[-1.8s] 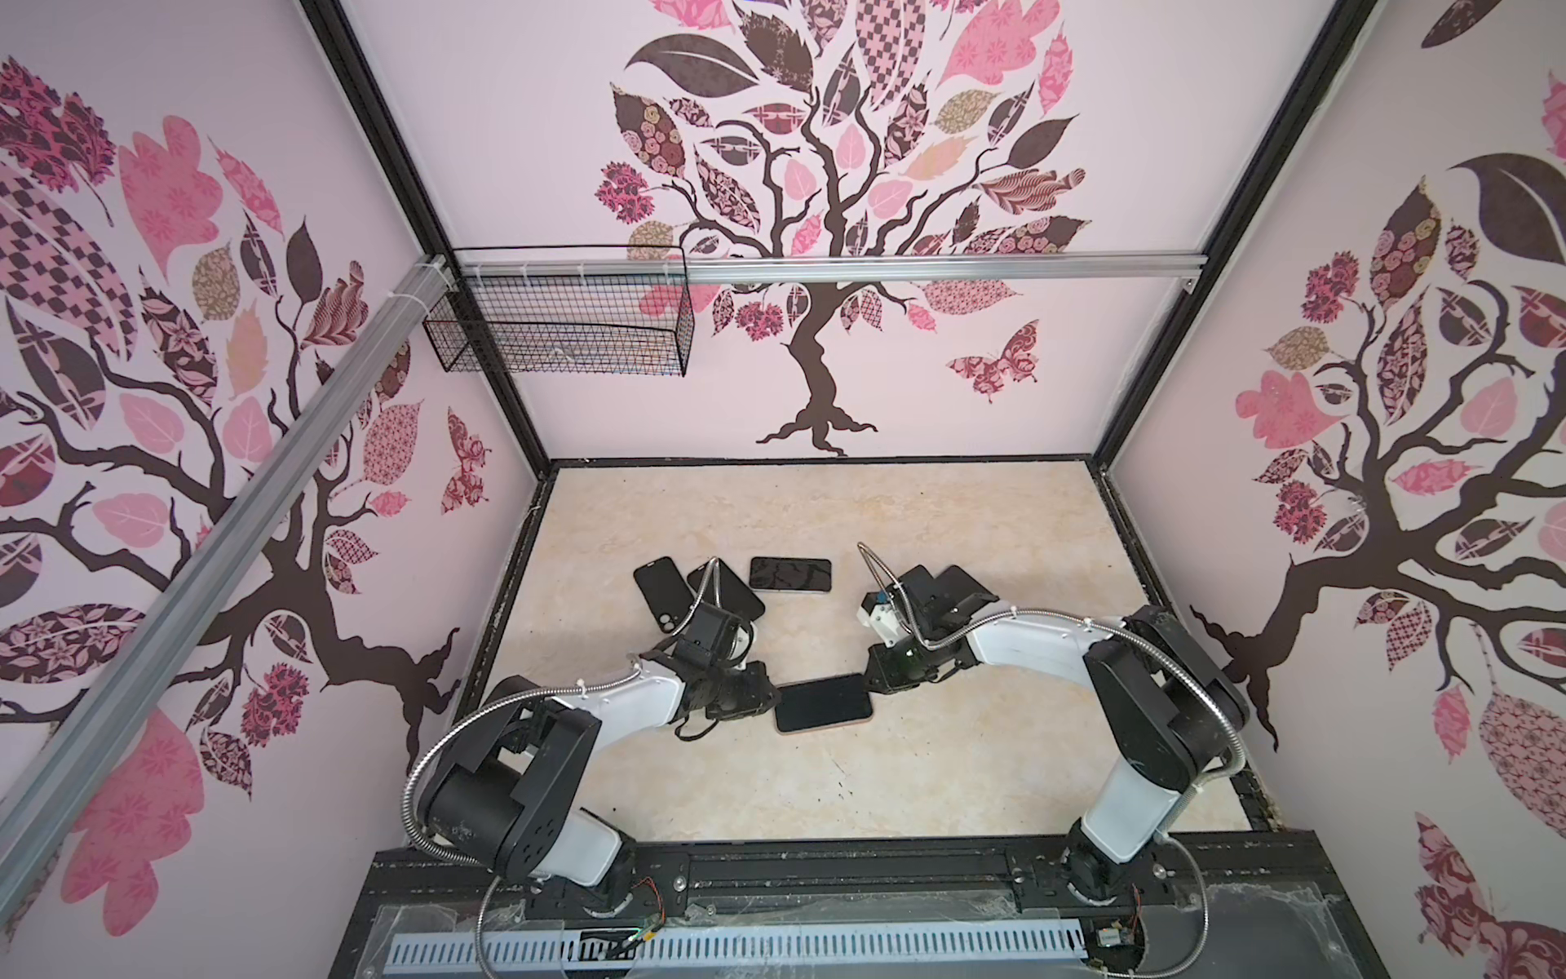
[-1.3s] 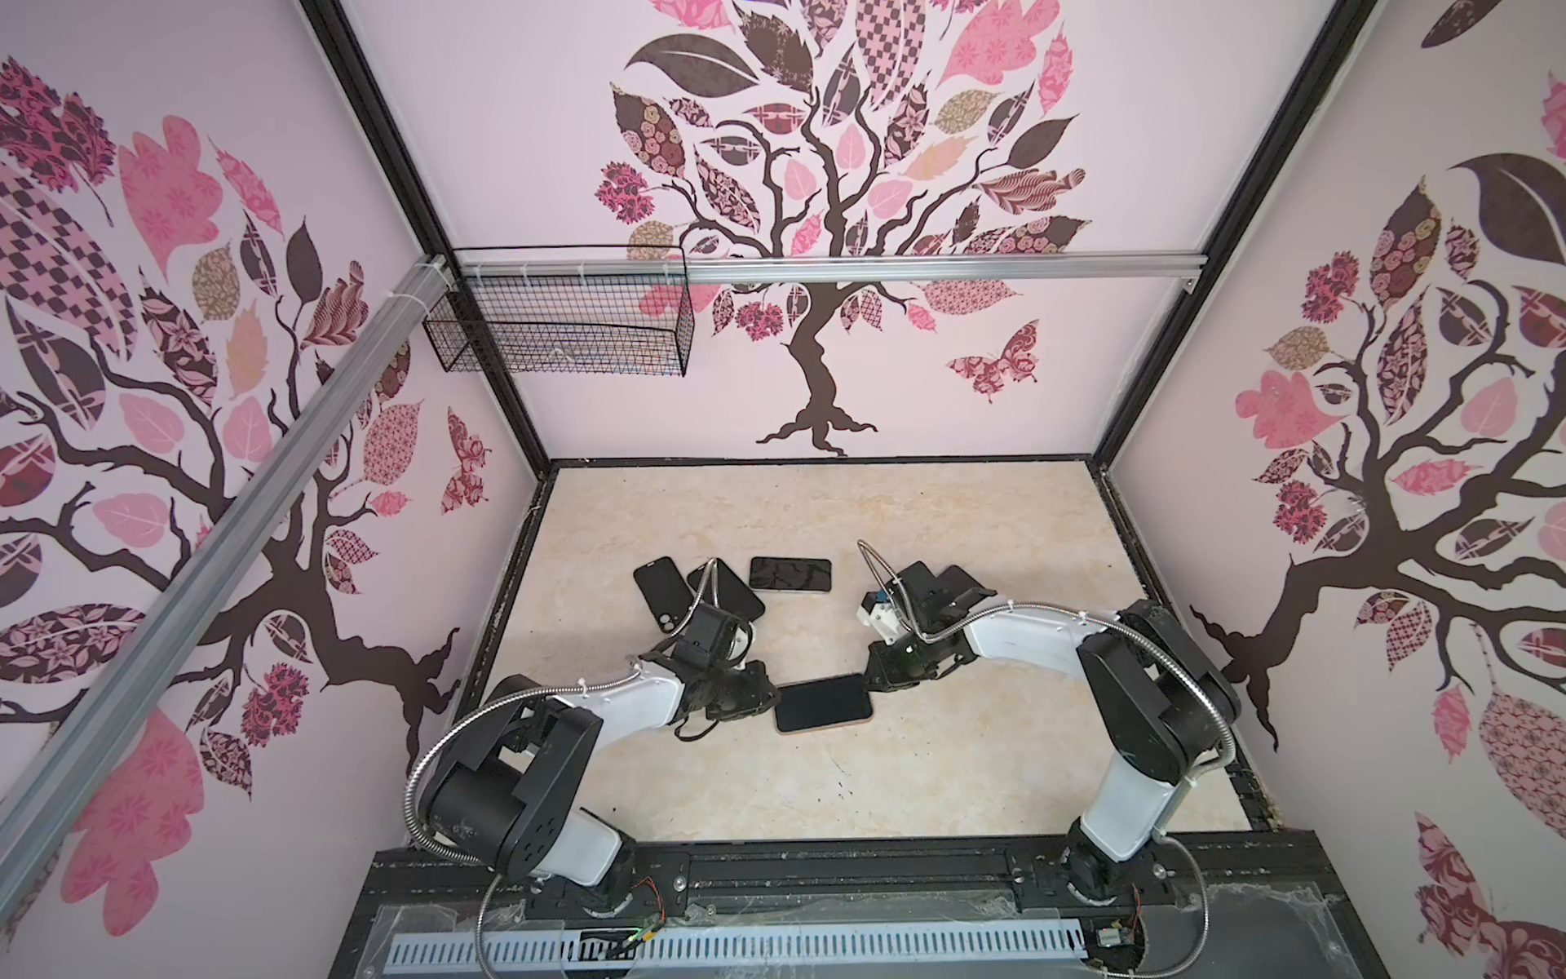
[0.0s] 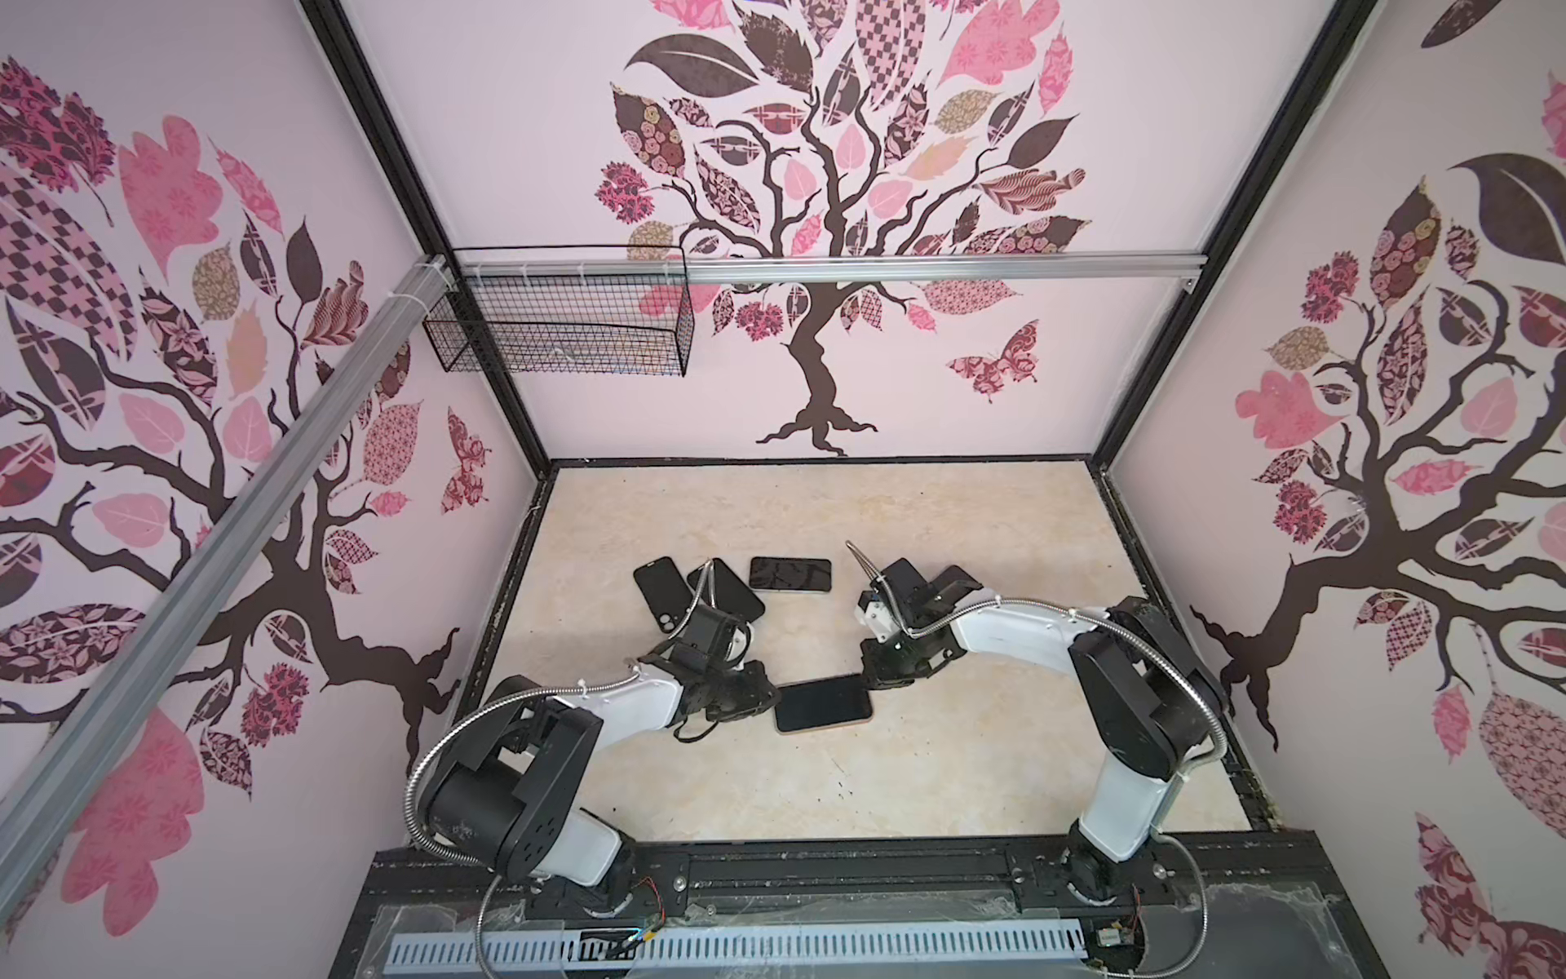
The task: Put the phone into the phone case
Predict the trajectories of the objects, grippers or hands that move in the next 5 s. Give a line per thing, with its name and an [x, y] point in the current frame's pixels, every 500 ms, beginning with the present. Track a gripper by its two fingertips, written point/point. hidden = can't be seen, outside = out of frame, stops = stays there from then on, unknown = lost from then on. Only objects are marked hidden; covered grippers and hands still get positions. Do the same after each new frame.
left gripper: [776, 693]/[778, 702] [776, 693]/[778, 702] [776, 693]/[778, 702] [776, 693]/[778, 702] [776, 693]/[778, 702] [776, 693]/[778, 702] [778, 693]/[780, 702] [771, 693]/[773, 705] [750, 682]/[752, 701] [731, 674]/[737, 700] [711, 669]/[721, 701]
right gripper: [861, 678]/[869, 685] [860, 678]/[868, 685] [859, 678]/[867, 685] [858, 679]/[866, 686] [856, 681]/[863, 689] [851, 685]/[859, 693] [847, 690]/[854, 698] [842, 693]/[854, 700] [830, 698]/[849, 714] [825, 707]/[854, 723] [828, 723]/[865, 729]

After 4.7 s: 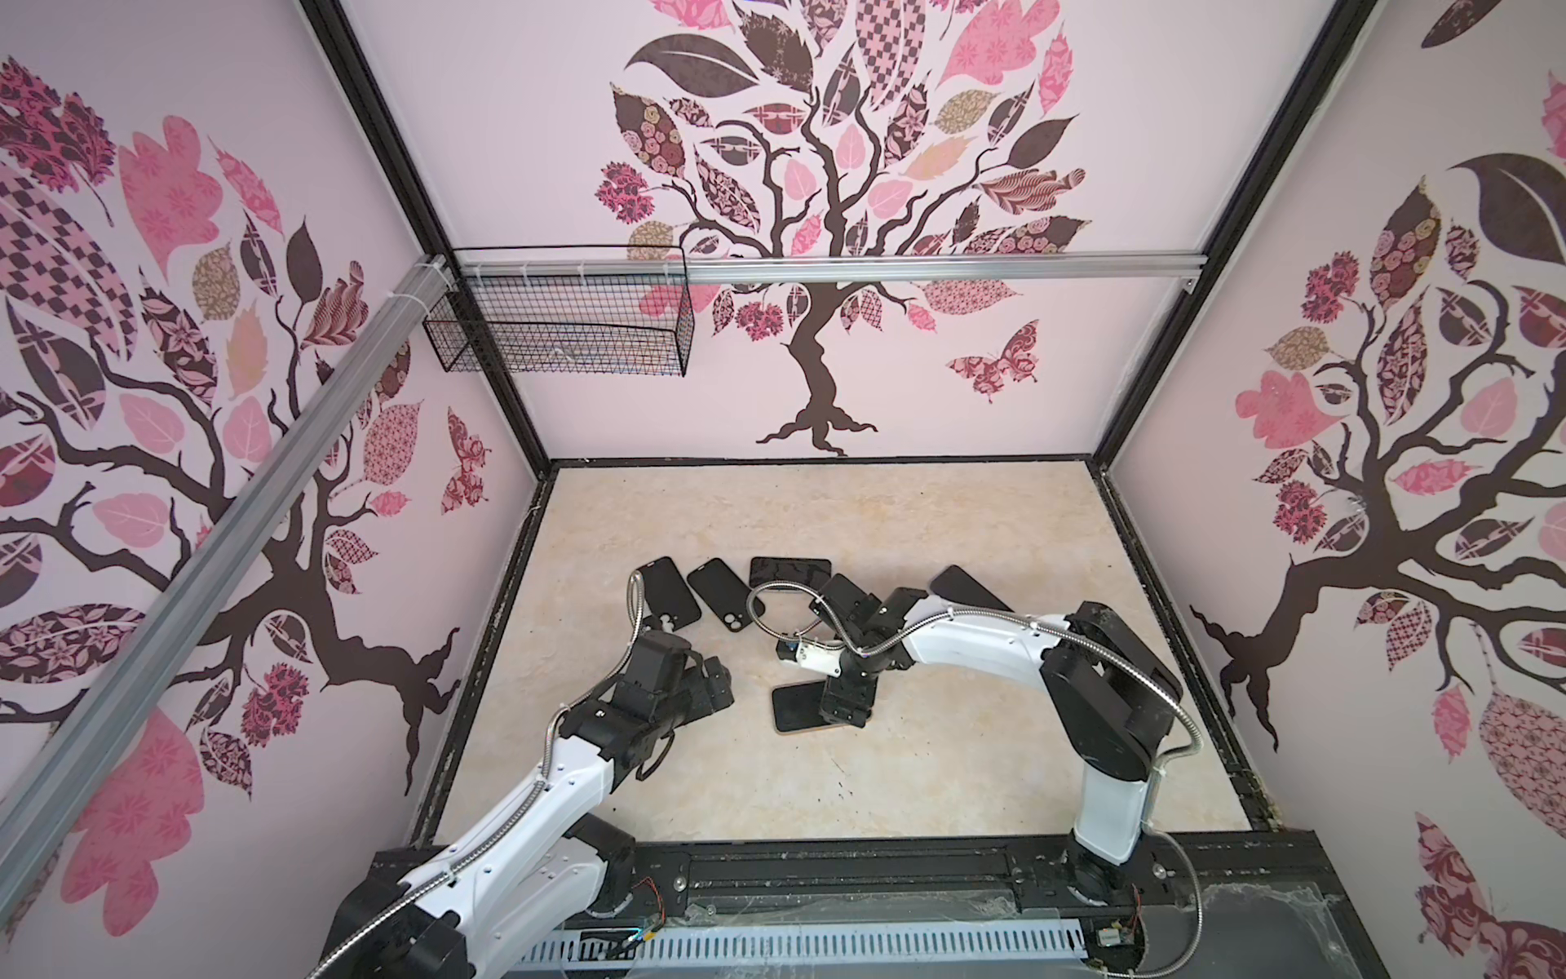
phone in pink case: [820, 705] [820, 705] [820, 705] [820, 704] [820, 703] [818, 697] [831, 668] [882, 610] [953, 530] [995, 515] [994, 507]
left gripper: [724, 671]/[732, 700] [702, 668]/[714, 702] [692, 671]/[707, 705] [690, 672]/[705, 707] [688, 673]/[703, 709] [686, 673]/[701, 710] [689, 673]/[703, 710] stops
right gripper: [825, 712]/[859, 724] [830, 729]/[869, 732] [827, 722]/[866, 722] [824, 723]/[864, 723] [820, 724]/[862, 724] [815, 714]/[854, 720] [819, 681]/[851, 698] [862, 612]/[881, 638] [931, 522]/[937, 551] [975, 501]/[974, 530] [975, 494]/[972, 521]

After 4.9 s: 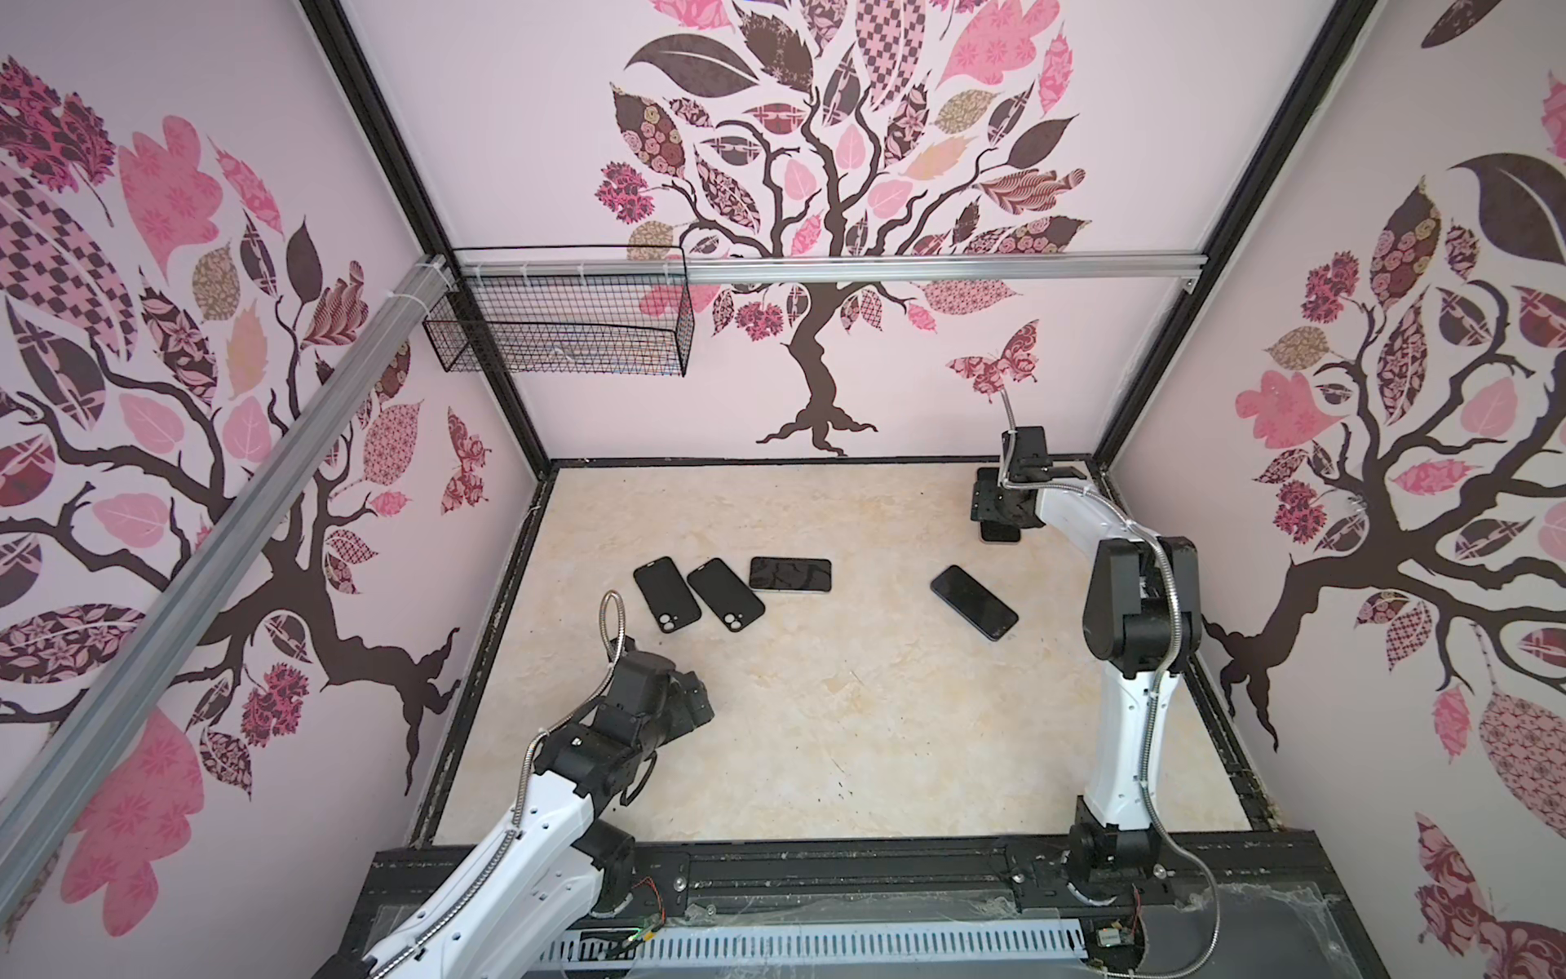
black phone case: [724, 592] [724, 592] [724, 592] [724, 592] [724, 592] [724, 592] [724, 592] [724, 592] [725, 593] [730, 596] [756, 619]
left gripper: [700, 678]/[712, 715] [700, 680]/[712, 716] [700, 680]/[712, 717] [700, 680]/[712, 717] [712, 649]/[727, 685] [724, 619]/[739, 653] [732, 602]/[744, 634] [735, 602]/[745, 629] [736, 605]/[745, 626] [736, 610]/[744, 625] [751, 639]/[759, 651]
right gripper: [976, 492]/[974, 519] [969, 502]/[967, 529] [962, 506]/[960, 534] [959, 507]/[957, 538] [969, 526]/[964, 558] [918, 605]/[932, 641] stops

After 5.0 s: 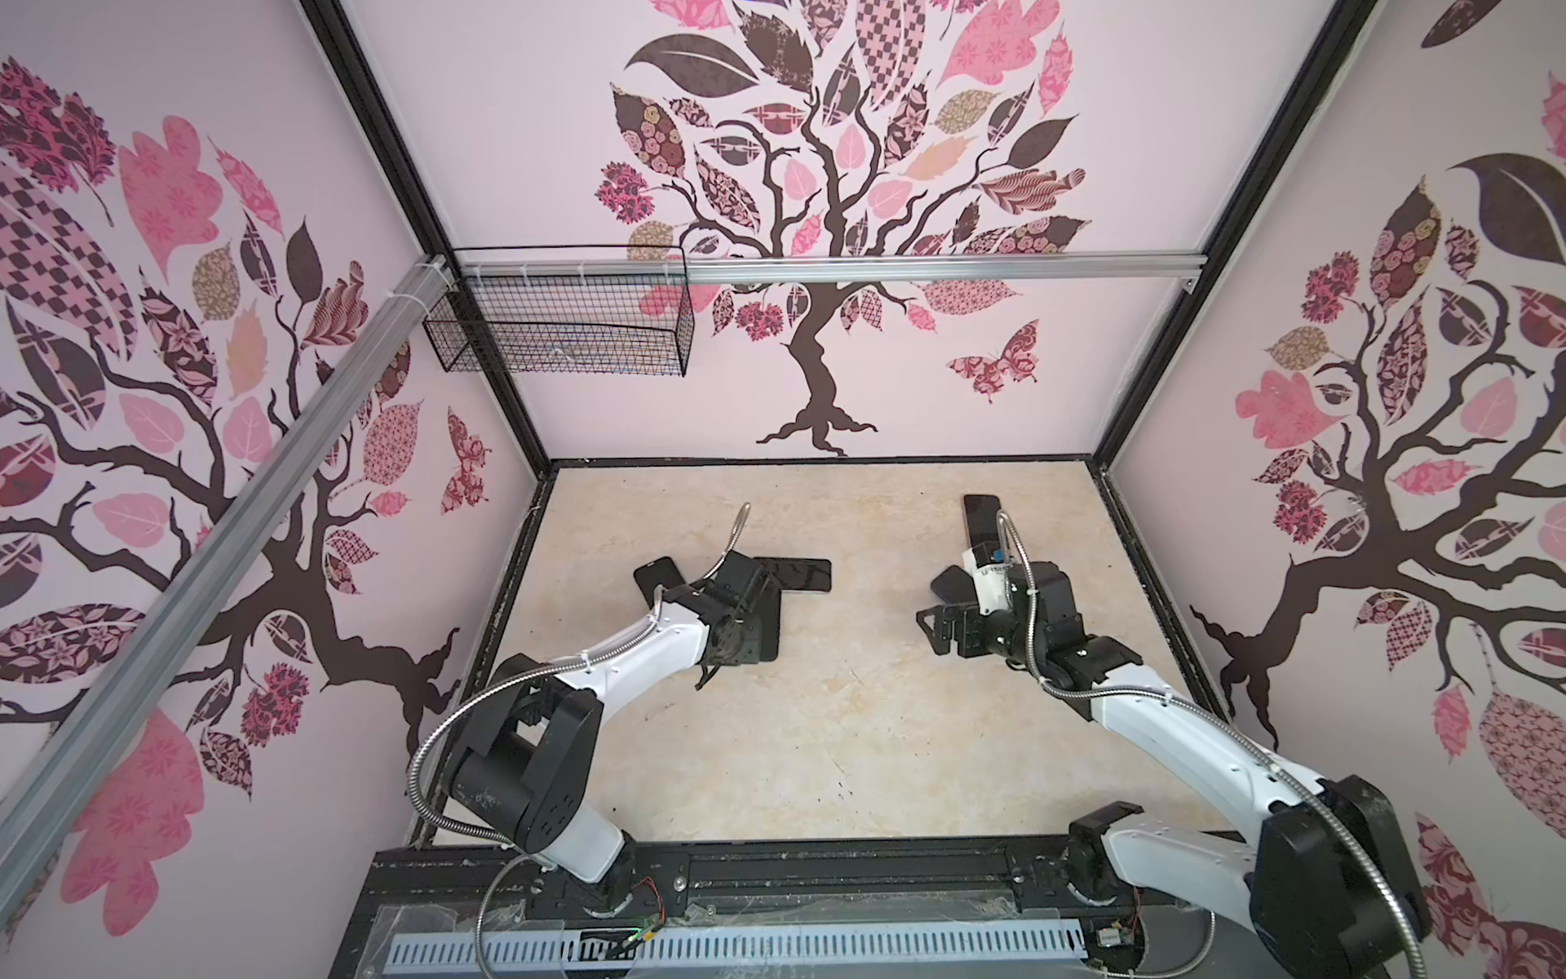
black phone case: [756, 619] [818, 668] [838, 691] [839, 695] [839, 695] [839, 695] [839, 695] [841, 693] [834, 679] [861, 666] [882, 673]
left gripper: [751, 639]/[759, 651] [800, 681]/[799, 696] [818, 700]/[814, 715] [823, 672]/[815, 705] [755, 644]/[757, 687] [718, 641]/[729, 685] stops
right gripper: [918, 614]/[935, 653] [927, 612]/[941, 650] [926, 619]/[940, 654] [903, 623]/[923, 656] [867, 638]/[889, 667] [852, 641]/[877, 672] [851, 639]/[874, 669] [853, 641]/[872, 666] [860, 645]/[873, 666] [895, 644]/[903, 664] [915, 657]/[920, 677]

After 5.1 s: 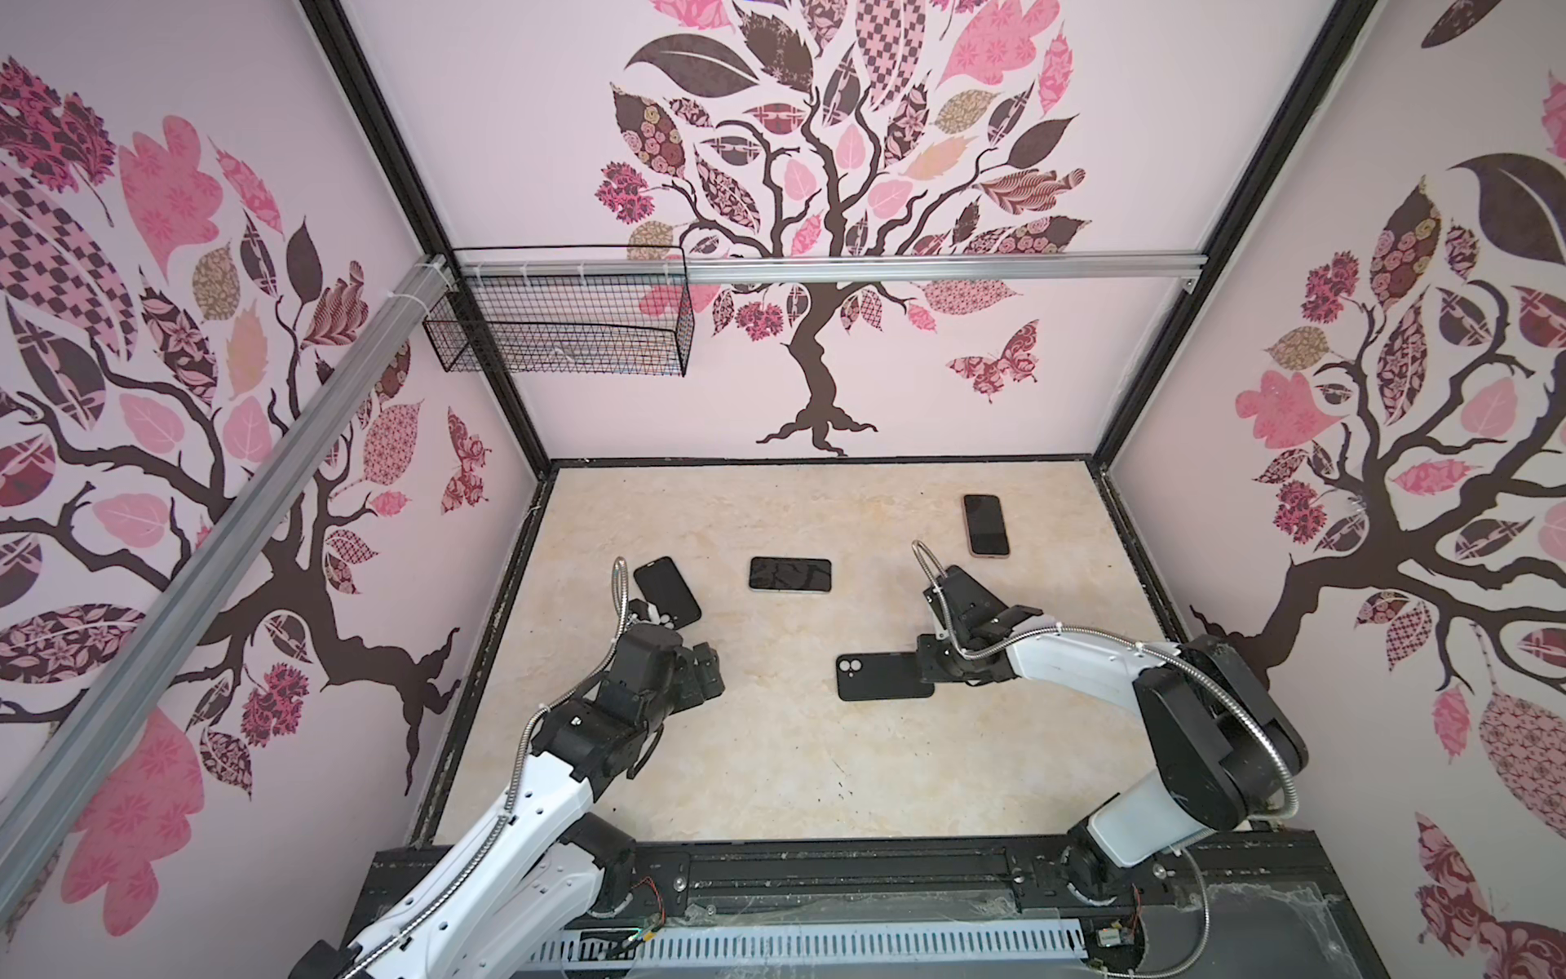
black phone: [974, 602] [974, 602] [974, 602] [974, 602] [974, 602] [974, 602] [974, 602] [974, 607] [965, 624] [930, 631] [900, 630]
left gripper: [712, 646]/[722, 693] [714, 649]/[727, 695] [716, 649]/[728, 695] [717, 649]/[729, 695] [717, 646]/[727, 693] [714, 646]/[724, 695] [712, 649]/[722, 698] [714, 649]/[723, 698] [725, 649]/[733, 695] [771, 630]/[763, 664] [799, 620]/[787, 648]
right gripper: [918, 661]/[923, 680] [915, 656]/[923, 680] [920, 624]/[927, 653] [934, 593]/[950, 623] [942, 587]/[969, 617] [942, 587]/[967, 617] [944, 590]/[964, 614] [946, 591]/[959, 617] [938, 605]/[948, 634] [908, 624]/[920, 652] [882, 631]/[899, 661]

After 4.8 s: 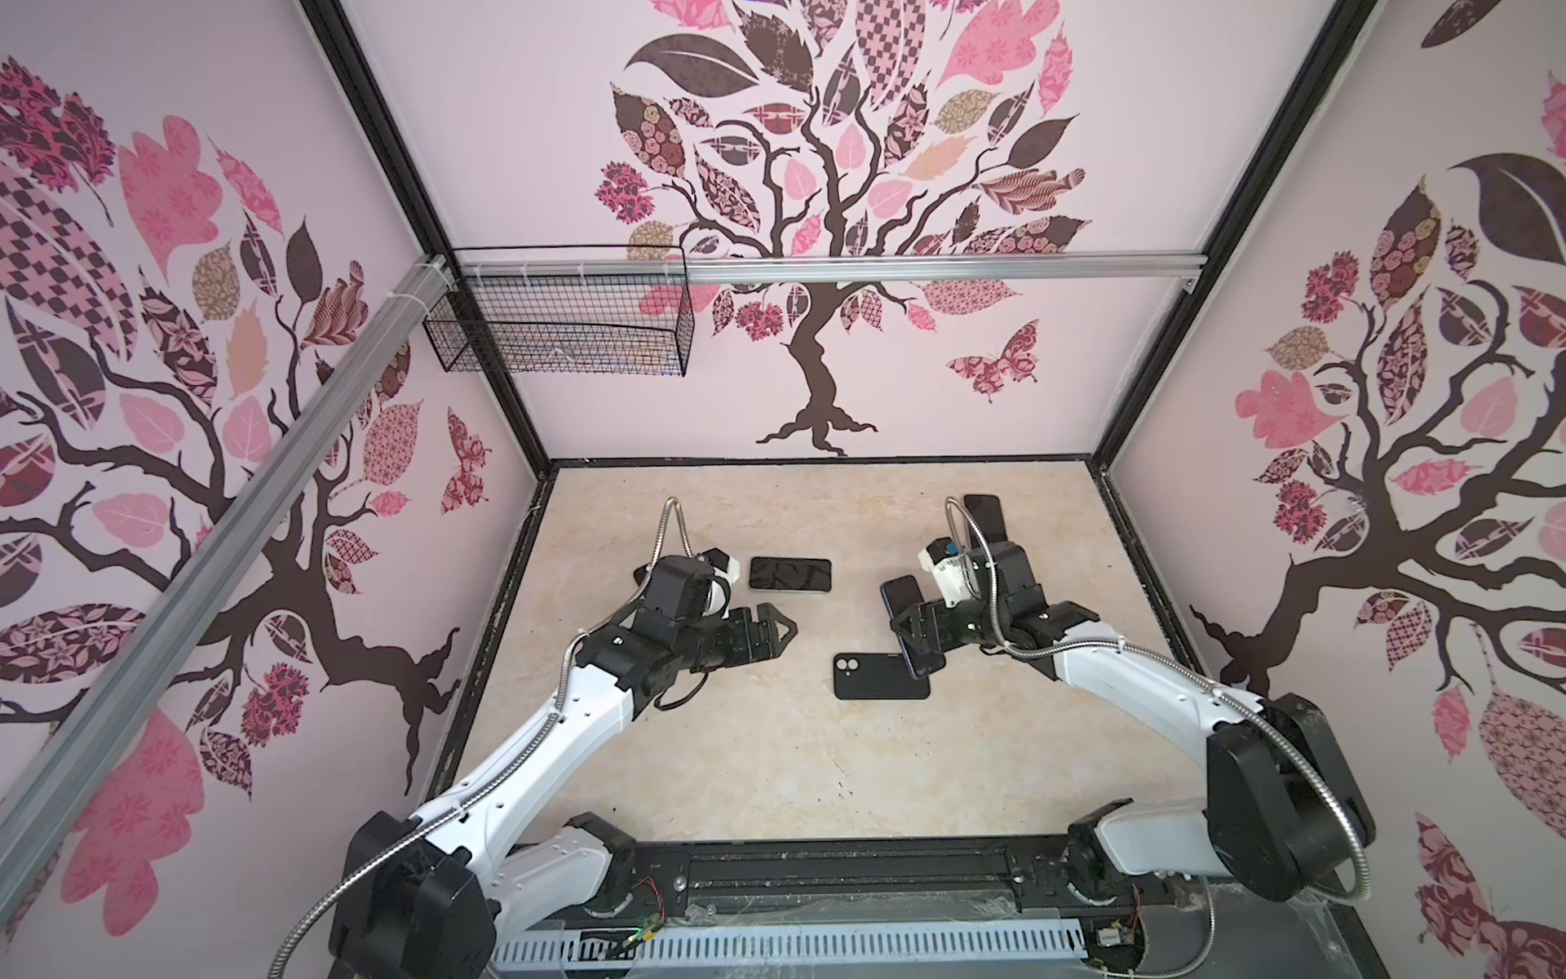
black phone: [913, 624] [881, 640] [849, 656] [847, 659] [847, 661] [842, 658] [826, 640] [813, 614] [814, 599] [820, 590] [822, 588]
left gripper: [793, 622]/[780, 651] [807, 618]/[796, 644] [822, 614]/[812, 636] [822, 623]/[816, 640] [821, 628]/[817, 640] [812, 629]/[810, 639] [793, 619]/[790, 629] [773, 603]/[770, 613] [769, 593]/[766, 603] stops
right gripper: [893, 624]/[908, 653] [865, 642]/[885, 673] [837, 661]/[861, 693] [833, 664]/[858, 696] [832, 666]/[856, 698] [833, 660]/[856, 698] [868, 641]/[890, 680] [885, 633]/[907, 668] [878, 624]/[900, 659] [871, 605]/[883, 629] [863, 600]/[871, 619]

